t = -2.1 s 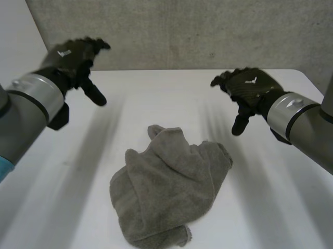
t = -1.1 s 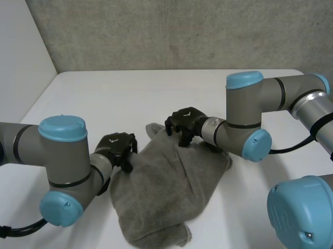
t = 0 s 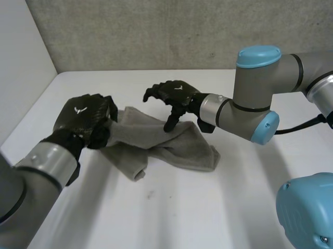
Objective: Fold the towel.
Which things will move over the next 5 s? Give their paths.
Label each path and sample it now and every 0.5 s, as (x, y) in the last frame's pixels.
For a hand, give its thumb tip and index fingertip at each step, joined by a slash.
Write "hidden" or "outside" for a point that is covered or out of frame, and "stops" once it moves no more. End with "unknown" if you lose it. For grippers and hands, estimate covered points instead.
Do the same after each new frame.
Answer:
grey towel: (156, 143) (164, 142) (171, 140) (174, 142) (174, 145) (174, 149) (184, 128) (180, 104) (166, 56) (173, 126) (175, 142)
left hand: (107, 135)/(115, 121) (113, 134)/(121, 121) (120, 134)/(128, 121) (123, 143)/(131, 131) (123, 158)/(131, 147) (123, 173)/(131, 164) (113, 112)/(121, 101) (120, 116)/(129, 106) outside (130, 196)/(148, 153) (134, 145)/(160, 117)
right hand: (168, 129)/(145, 100) (186, 139)/(168, 122) (204, 149)/(191, 143) (208, 149)/(196, 145) (202, 141)/(187, 134) (196, 133)/(179, 122) (233, 96)/(216, 80) (244, 74)/(229, 61) (250, 49)/(239, 38) (244, 145)/(230, 130) (245, 166)/(231, 151)

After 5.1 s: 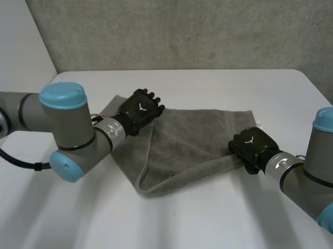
grey towel: (175, 143) (175, 142) (175, 142) (177, 140) (179, 139) (179, 144) (176, 157) (154, 73) (162, 81) (179, 129) (180, 130)
left hand: (135, 133)/(163, 108) (134, 139)/(156, 120) (132, 146)/(150, 133) (130, 144)/(145, 134) (127, 142)/(139, 134) (119, 131)/(130, 125) (104, 107)/(114, 99) (71, 46)/(81, 38) (79, 92)/(87, 84) (94, 144)/(102, 133) (94, 144)/(101, 133)
right hand: (246, 166)/(232, 151) (248, 167)/(234, 153) (249, 167)/(236, 154) (251, 162)/(238, 149) (253, 157)/(240, 144) (255, 140)/(241, 127) (255, 103)/(242, 93) (267, 43)/(257, 33) (256, 92)/(246, 81) (251, 146)/(235, 124) (255, 143)/(237, 123)

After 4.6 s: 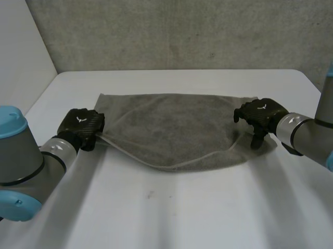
grey towel: (180, 130) (180, 130) (180, 130) (180, 130) (181, 130) (180, 129) (175, 126) (171, 140) (172, 77) (178, 75) (185, 147)
left hand: (93, 143)/(101, 132) (94, 144)/(101, 133) (93, 143)/(100, 133) (92, 144)/(100, 133) (92, 144)/(99, 133) (92, 144)/(99, 133) (84, 133)/(92, 122) (89, 118)/(98, 109) (75, 49)/(85, 42) (74, 67)/(83, 59) (88, 165)/(97, 156)
right hand: (254, 147)/(236, 121) (255, 142)/(237, 123) (251, 141)/(241, 137) (257, 146)/(246, 139) (262, 152)/(249, 139) (261, 133)/(251, 128) (275, 115)/(266, 111) (273, 109)/(264, 106) outside outside (297, 154)/(286, 152)

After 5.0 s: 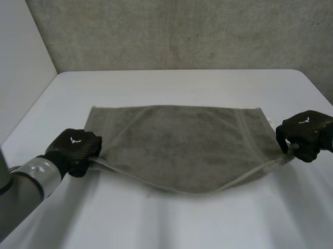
grey towel: (185, 147) (182, 136) (179, 127) (178, 127) (178, 127) (178, 127) (180, 130) (185, 135) (187, 137) stops
left hand: (88, 165)/(97, 156) (97, 138)/(106, 128) (105, 116)/(116, 103) (107, 119)/(126, 88) (101, 123)/(119, 83) (98, 144)/(115, 99) (99, 147)/(116, 102) (98, 148)/(115, 102) (103, 147)/(121, 101) (115, 146)/(134, 98) (114, 148)/(133, 102)
right hand: (297, 154)/(286, 152) (278, 123)/(269, 118) (262, 99)/(256, 86) (264, 103)/(257, 67) (275, 118)/(263, 81) (276, 141)/(265, 118) (251, 140)/(242, 128) (189, 148)/(177, 134) (182, 154)/(168, 135) (243, 157)/(228, 130) (237, 152)/(226, 136)

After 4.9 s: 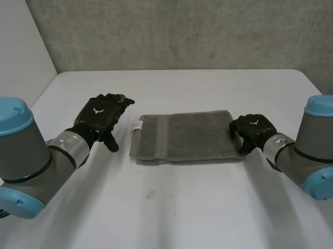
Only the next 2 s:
grey towel: (186, 137) (178, 138) (170, 138) (162, 139) (162, 139)
left hand: (115, 149)/(133, 102) (112, 147)/(130, 100) (109, 145)/(126, 98) (106, 143)/(123, 95) (140, 128)/(152, 82)
right hand: (243, 152)/(233, 136) (211, 150)/(200, 134) (179, 147)/(167, 132) (148, 145)/(134, 130) (192, 135)/(178, 93)

